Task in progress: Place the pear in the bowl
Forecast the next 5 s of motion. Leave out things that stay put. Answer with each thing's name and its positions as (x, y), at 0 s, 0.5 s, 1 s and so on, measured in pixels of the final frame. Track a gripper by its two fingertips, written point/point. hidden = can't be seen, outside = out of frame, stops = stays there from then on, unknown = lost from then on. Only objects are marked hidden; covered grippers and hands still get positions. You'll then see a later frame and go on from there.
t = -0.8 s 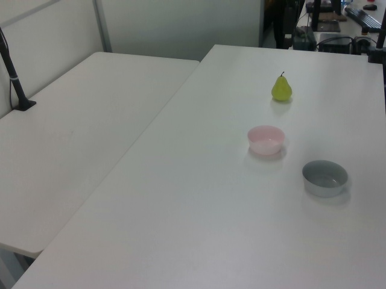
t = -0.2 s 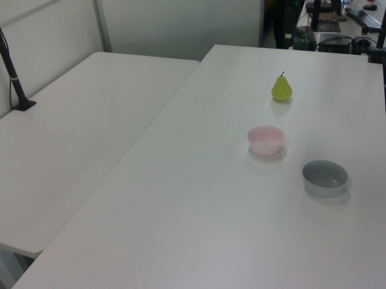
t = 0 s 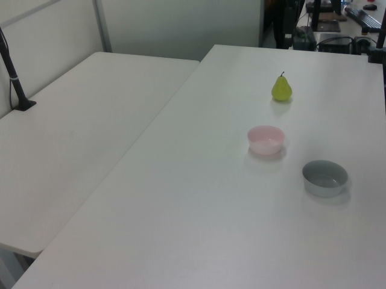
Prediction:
green pear: (282, 90) (282, 90) (282, 90) (282, 90) (282, 90) (282, 90) (282, 90) (282, 90) (281, 90) (280, 90) (281, 77)
gripper: (291, 36)/(288, 46) (292, 35)/(288, 44) (296, 24)/(290, 35) (294, 17)/(288, 30) (291, 18)/(286, 31) (292, 43)/(287, 52) (290, 62)/(285, 72) (288, 70)/(282, 80) (286, 78)/(281, 88) (282, 82)/(279, 90) (282, 73)/(279, 81)

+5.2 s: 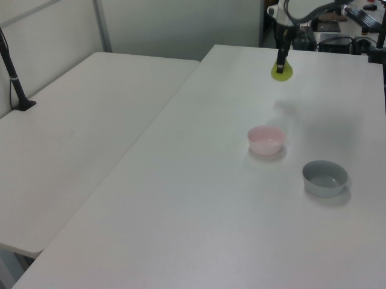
green pear: (282, 69) (290, 47) (289, 41) (283, 58) (270, 96) (267, 126) (267, 130) (268, 133) stops
gripper: (283, 63)/(280, 71) (290, 38)/(288, 46) (291, 31)/(289, 38) (283, 51)/(281, 59) (268, 91)/(266, 100) (267, 117)/(264, 127) (266, 122)/(263, 133) (266, 121)/(262, 133) (270, 99)/(265, 113) (279, 56)/(270, 68) (293, 32)/(282, 42)

